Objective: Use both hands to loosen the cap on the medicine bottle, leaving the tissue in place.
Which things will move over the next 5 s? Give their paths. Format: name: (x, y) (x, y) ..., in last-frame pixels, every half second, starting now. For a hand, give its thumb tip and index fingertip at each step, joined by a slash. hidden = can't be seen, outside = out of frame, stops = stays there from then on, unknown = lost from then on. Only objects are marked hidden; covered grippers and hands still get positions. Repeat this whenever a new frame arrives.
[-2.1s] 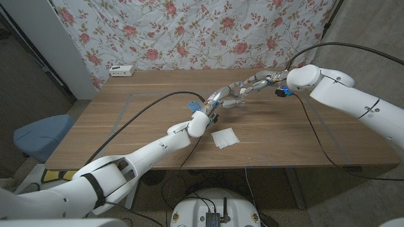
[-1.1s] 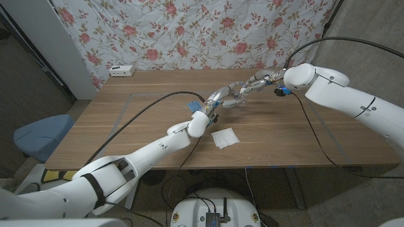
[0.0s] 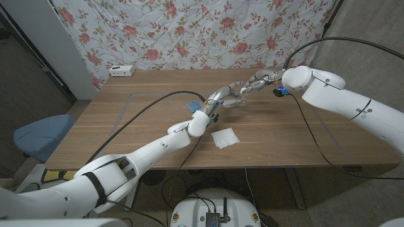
right robot hand: (242, 93)/(246, 86) (242, 93)/(245, 86) (243, 93)/(245, 86) (244, 93)/(244, 85) (246, 93)/(243, 86) (248, 93)/(242, 87) (249, 93)/(242, 88) stops

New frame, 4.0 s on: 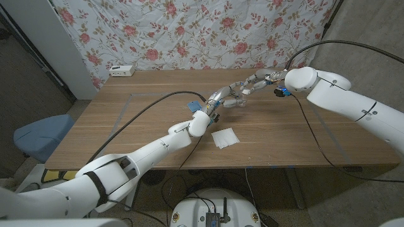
clear medicine bottle with white cap: (244, 97) (244, 96) (244, 95) (244, 94) (243, 93) (243, 93) (244, 91) stops
left robot hand: (242, 102)/(244, 83) (243, 100)/(244, 82) (244, 99)/(243, 80) (244, 98)/(243, 79) (244, 98)/(244, 78) (245, 97)/(244, 78) (246, 96)/(243, 76) stops
right robot hand: (249, 93)/(241, 89) (250, 92)/(242, 87) (251, 92)/(243, 85) (252, 90)/(244, 83) (251, 89)/(244, 80) (247, 86)/(246, 79) (247, 84)/(247, 79) stops

